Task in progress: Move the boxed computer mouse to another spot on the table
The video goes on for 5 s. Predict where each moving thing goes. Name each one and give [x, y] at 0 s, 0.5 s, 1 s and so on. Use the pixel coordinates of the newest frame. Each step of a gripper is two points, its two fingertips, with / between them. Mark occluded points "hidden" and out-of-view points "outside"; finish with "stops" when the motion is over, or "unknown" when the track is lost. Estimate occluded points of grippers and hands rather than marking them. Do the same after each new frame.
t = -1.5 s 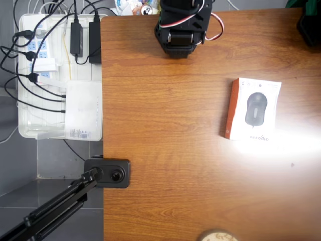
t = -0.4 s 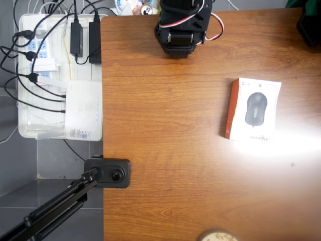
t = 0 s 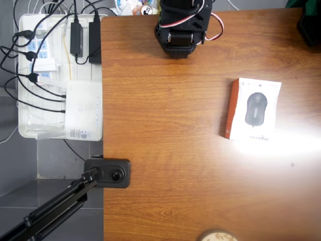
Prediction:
black robot gripper: outside outside outside outside outside outside outside [243, 140]/[289, 161] [217, 98]/[285, 134] [219, 91]/[280, 125] [221, 84]/[276, 116]

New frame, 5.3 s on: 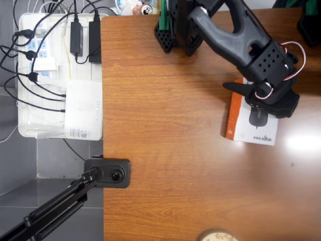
boxed computer mouse: [256, 110] [254, 110] [253, 110] [236, 131] [218, 152] [200, 173] [165, 131] [145, 108] [146, 111] stops
black robot gripper: [223, 85]/[277, 117] [219, 86]/[275, 118] [223, 89]/[280, 122] [212, 108]/[263, 140] [202, 127]/[246, 158] [192, 147]/[229, 176] [165, 110]/[186, 140] [149, 88]/[160, 121] [147, 105]/[158, 137] [137, 180]/[153, 195] [133, 194]/[152, 194]

